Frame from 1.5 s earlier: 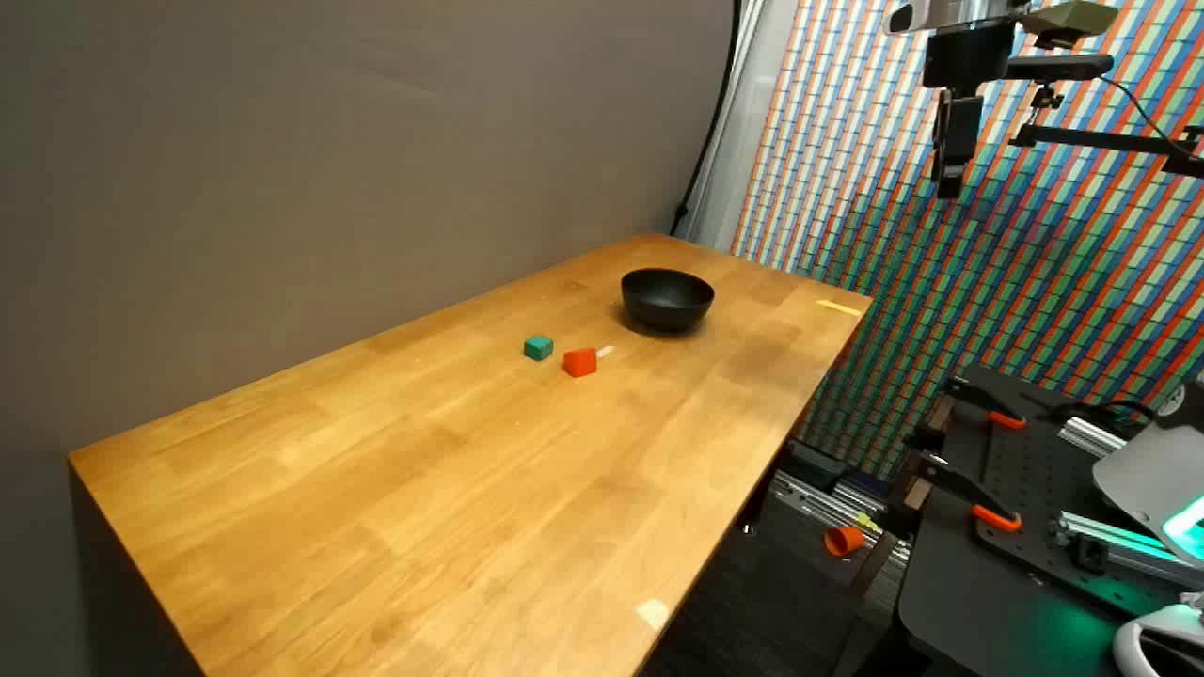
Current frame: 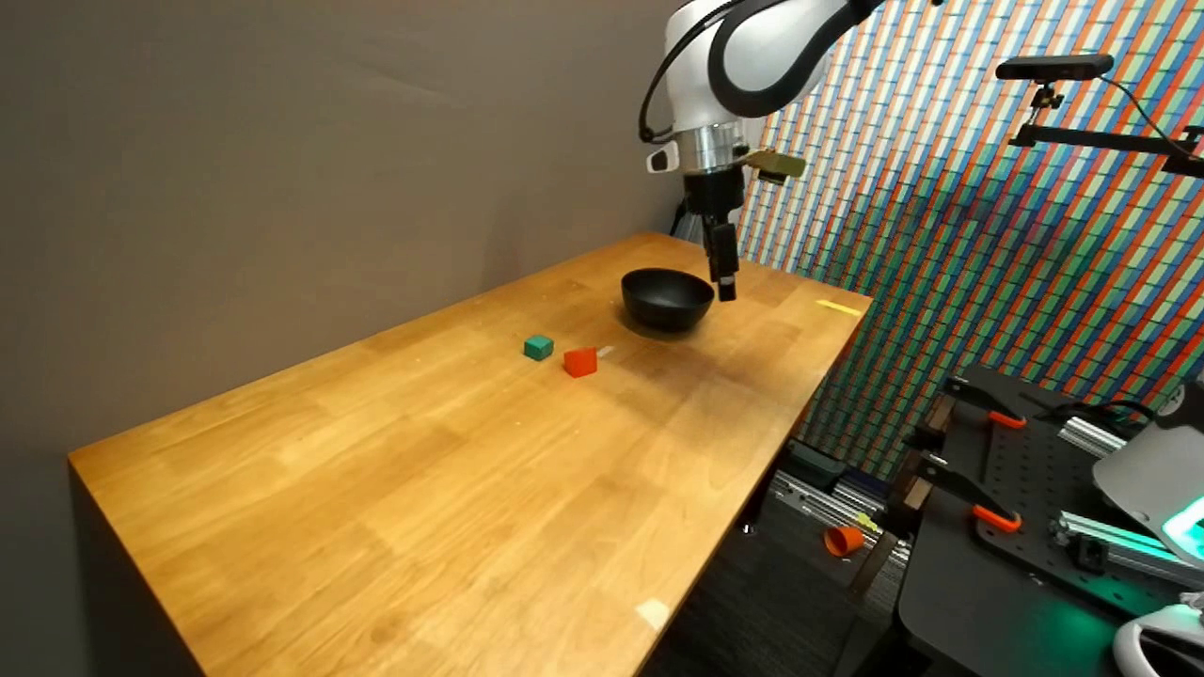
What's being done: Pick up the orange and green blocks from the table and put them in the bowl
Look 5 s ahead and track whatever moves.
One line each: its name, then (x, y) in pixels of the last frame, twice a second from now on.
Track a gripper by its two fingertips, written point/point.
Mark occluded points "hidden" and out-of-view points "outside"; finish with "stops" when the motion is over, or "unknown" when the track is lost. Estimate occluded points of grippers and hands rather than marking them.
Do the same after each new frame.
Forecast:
orange block: (579, 361) (579, 361) (580, 361) (581, 358) (589, 347) (618, 315) (647, 283) (659, 278) (660, 290) stops
gripper: (720, 281)/(729, 299) (644, 316)/(650, 334) (602, 337)/(608, 355) (582, 349)/(588, 368) (579, 353)/(581, 362) (592, 300)/(591, 310) (635, 262)/(628, 272) (683, 277)/(669, 292) (626, 266)/(608, 284) (573, 295)/(560, 310) (561, 343)/(549, 364)

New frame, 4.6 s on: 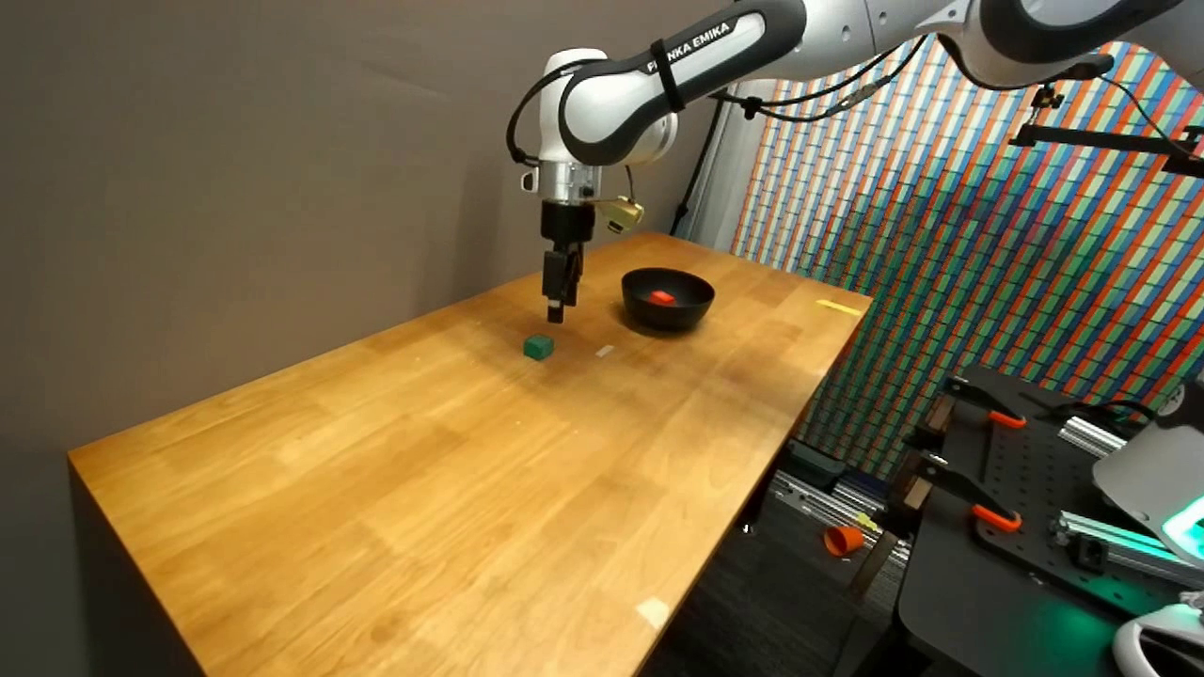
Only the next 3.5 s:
green block: (538, 348) (538, 348) (538, 348) (558, 331) (609, 273) (656, 267) (678, 307) (675, 308)
gripper: (569, 305)/(557, 321) (557, 347)/(546, 368) (542, 344)/(534, 365) (564, 328)/(558, 341) (615, 274)/(609, 286) (667, 259)/(660, 268) (722, 259)/(707, 280) (753, 261)/(737, 280)

